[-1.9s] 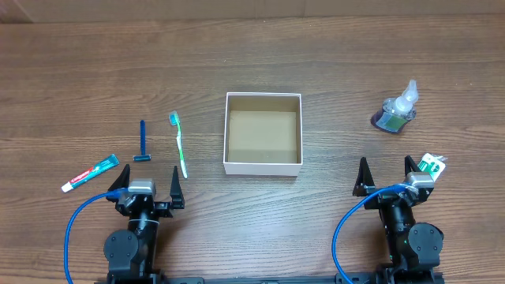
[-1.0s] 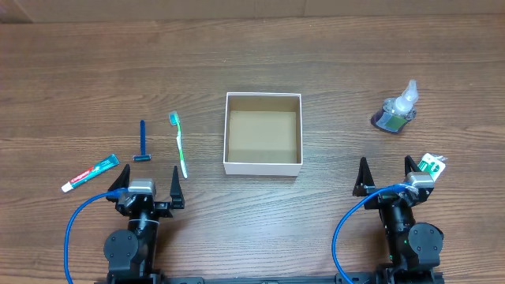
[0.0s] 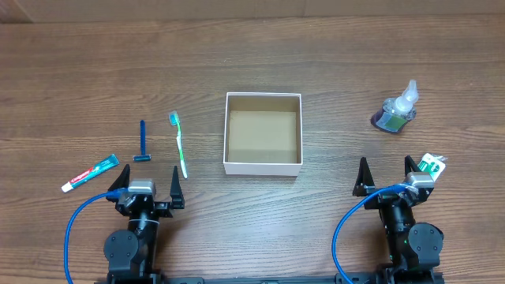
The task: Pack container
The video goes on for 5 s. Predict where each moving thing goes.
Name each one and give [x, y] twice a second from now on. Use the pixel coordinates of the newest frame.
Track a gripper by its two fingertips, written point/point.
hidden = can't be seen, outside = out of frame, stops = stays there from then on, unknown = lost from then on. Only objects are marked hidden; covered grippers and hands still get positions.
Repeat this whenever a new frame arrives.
robot's left gripper: [131, 166]/[174, 167] [131, 166]/[174, 167] [133, 168]/[175, 168] [128, 164]/[172, 164] [123, 158]/[169, 155] [126, 155]/[171, 152] stops
robot's right gripper: [364, 159]/[405, 158] [364, 158]/[405, 158] [360, 160]/[398, 160] [363, 149]/[403, 152] [371, 114]/[410, 126] [389, 90]/[426, 106] [391, 86]/[426, 99] [394, 86]/[419, 95] [396, 91]/[413, 97] [400, 94]/[412, 98] [402, 94]/[412, 97]

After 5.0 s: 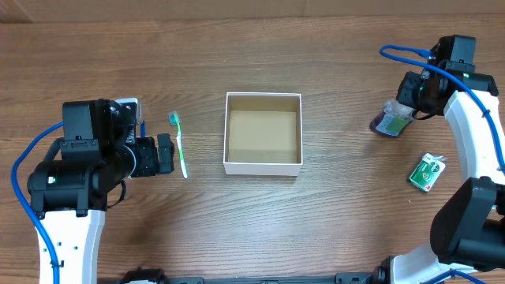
clear pump soap bottle: [395, 114] [379, 103] [282, 139] [259, 123] [247, 110] [253, 109] [251, 108] [258, 113] stops
robot's right gripper: [402, 94]/[412, 97] [390, 82]/[400, 84] [280, 102]/[285, 100] [240, 89]/[246, 87] [250, 75]/[256, 73] [254, 78]/[260, 77] [250, 78]/[261, 76] [242, 86]/[266, 81] [290, 60]/[333, 63] [433, 116]/[465, 151] [421, 159]/[445, 190]

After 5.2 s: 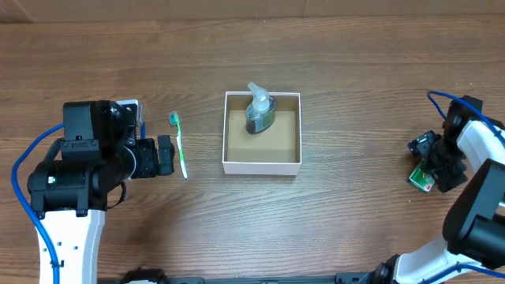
green soap packet: [427, 172] [427, 172] [423, 170] [422, 169] [418, 168] [352, 143] [285, 118] [278, 133] [284, 135] stops
robot's left gripper: [128, 154]/[172, 150] [128, 155]/[172, 151] [128, 155]/[172, 151] [128, 155]/[172, 151] [128, 155]/[173, 151] [128, 155]/[172, 151] [128, 155]/[172, 151] [128, 155]/[172, 151] [128, 155]/[172, 151] [133, 140]/[175, 133] [167, 126]/[202, 117]
robot's right gripper: [416, 156]/[440, 185] [414, 155]/[440, 183] [416, 158]/[433, 178] [417, 161]/[430, 176] [413, 155]/[427, 169] [324, 100]/[345, 103] [275, 109]/[294, 109] [266, 112]/[297, 112] [322, 73]/[360, 81] [392, 110]/[433, 131] [384, 122]/[425, 141]

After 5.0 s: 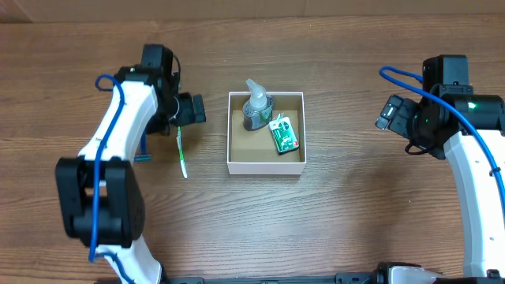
green and white toothbrush: [179, 144] [179, 144] [179, 144] [179, 144] [180, 138] [186, 128] [218, 103] hidden [259, 139] [264, 144] [264, 144]
robot's left gripper: [167, 126]/[202, 117] [164, 135]/[199, 122] [165, 147]/[199, 135] [166, 153]/[197, 142] [179, 145]/[184, 144] [180, 130]/[181, 130] [210, 96]/[210, 96] [261, 115]/[261, 115] [255, 124]/[268, 140] [186, 101]/[230, 117] [99, 127]/[141, 112]

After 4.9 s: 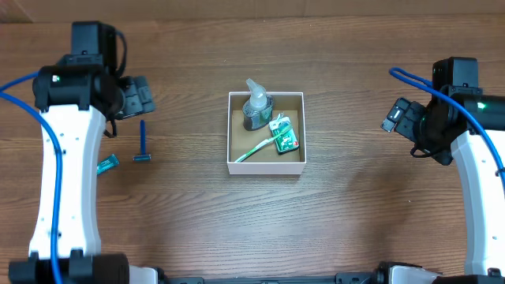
blue razor: [142, 143] [142, 143] [144, 141] [146, 140] [160, 125] [231, 118] [258, 139] [261, 145] stops
robot's left gripper: [96, 117]/[141, 103] [129, 147]/[164, 135] [134, 144]/[167, 133] [147, 138]/[147, 138] [147, 115]/[148, 115] [248, 111]/[249, 111] [257, 130]/[268, 140] [195, 113]/[239, 124] [68, 168]/[91, 125] [75, 211]/[80, 172] [84, 206]/[89, 170]

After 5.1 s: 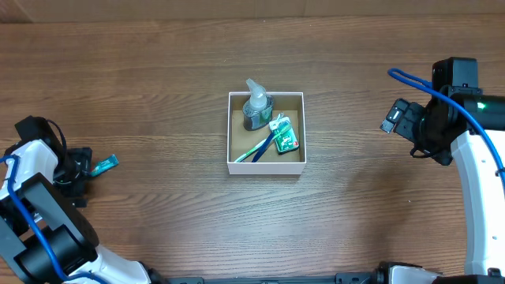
green and white toothbrush: [264, 144] [264, 144] [264, 144] [264, 144] [264, 144] [264, 144] [264, 144] [264, 144] hidden [260, 131] [260, 131]
teal toothpaste tube: [91, 173] [91, 173] [92, 174] [92, 173] [110, 150] [140, 111] hidden hidden [267, 160] stops
robot's left gripper: [83, 203]/[87, 168] [79, 195]/[82, 159] [85, 192]/[88, 166] [89, 179]/[89, 174] [93, 171]/[93, 170] [138, 100]/[138, 100] [252, 116]/[252, 116] [269, 126]/[274, 133] [236, 92]/[272, 118] [122, 80]/[168, 69] [112, 94]/[161, 86]
robot's right gripper: [388, 126]/[428, 148] [388, 127]/[428, 148] [388, 127]/[428, 149] [388, 128]/[428, 149] [388, 128]/[428, 149] [388, 128]/[428, 149] [387, 128]/[428, 149] [387, 128]/[427, 149] [387, 118]/[427, 137] [372, 58]/[413, 71] [382, 81]/[426, 97]

